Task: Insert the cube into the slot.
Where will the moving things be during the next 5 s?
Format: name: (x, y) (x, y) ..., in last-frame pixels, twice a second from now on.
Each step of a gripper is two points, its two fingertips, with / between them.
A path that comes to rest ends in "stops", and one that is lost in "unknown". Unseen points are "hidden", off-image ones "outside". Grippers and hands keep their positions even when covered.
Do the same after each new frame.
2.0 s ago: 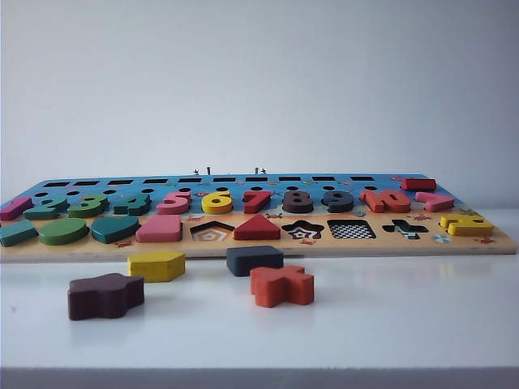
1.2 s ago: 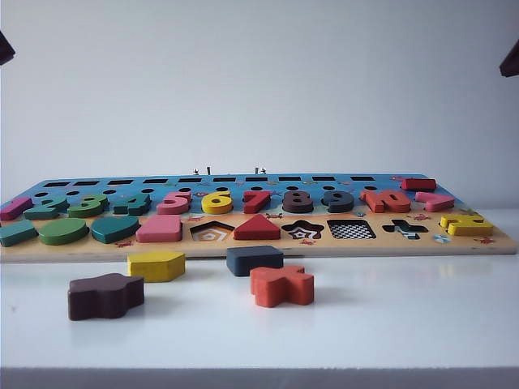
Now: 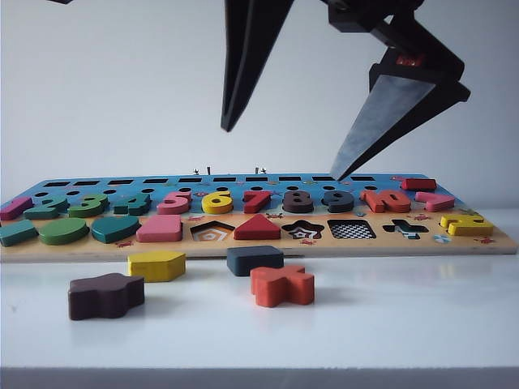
dark blue square block: (255, 260) (255, 260) (255, 260) (254, 260) (253, 261) (252, 260) (260, 184) (306, 148) (335, 141) (345, 153) (349, 179)
robot's left gripper: (89, 6)/(89, 6) (98, 6)/(98, 6) (101, 4)/(101, 4) (99, 6)/(99, 6) (98, 7)/(98, 7) (98, 7)/(98, 7) (98, 7)/(98, 7) (98, 7)/(98, 7) (98, 7)/(98, 7) (98, 7)/(98, 7) outside
robot's right gripper: (218, 143)/(326, 190) (178, 215)/(282, 234) (191, 257)/(279, 261) (199, 269)/(266, 271) (206, 275)/(267, 274) (217, 279)/(258, 278) (228, 201)/(263, 201) (291, 161)/(305, 156) (337, 162)/(337, 152) (337, 171)/(332, 159) (344, 200)/(337, 186)

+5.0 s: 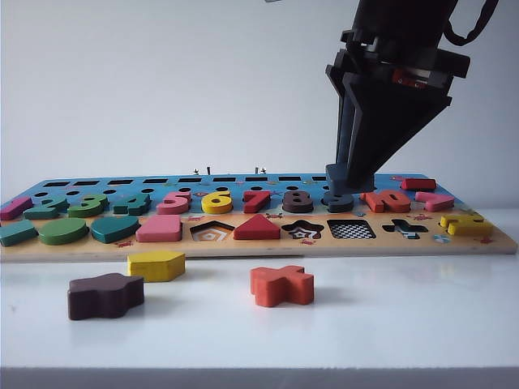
dark blue square block: (349, 179) (346, 188) (354, 206) (355, 211) (353, 213) (351, 214) (351, 219) (352, 222) (353, 220) (351, 225) (351, 225)
robot's right gripper: (344, 199)/(337, 186) (340, 203)/(333, 189) (352, 231)/(344, 215) (347, 233)/(340, 217) (346, 235)/(339, 219) (345, 236)/(338, 220) (346, 243)/(339, 227) (348, 241)/(341, 224) (346, 239)/(341, 222) (346, 244)/(340, 224) (342, 210)/(341, 191)

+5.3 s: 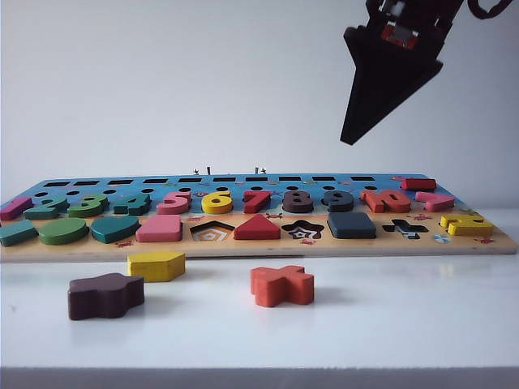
robot's left gripper: outside outside outside outside (77, 20)/(77, 20) (24, 76)/(24, 76) outside outside outside outside outside
robot's right gripper: (340, 154)/(347, 140) (349, 51)/(376, 57) (444, 64)/(478, 74) outside outside outside outside outside outside outside outside

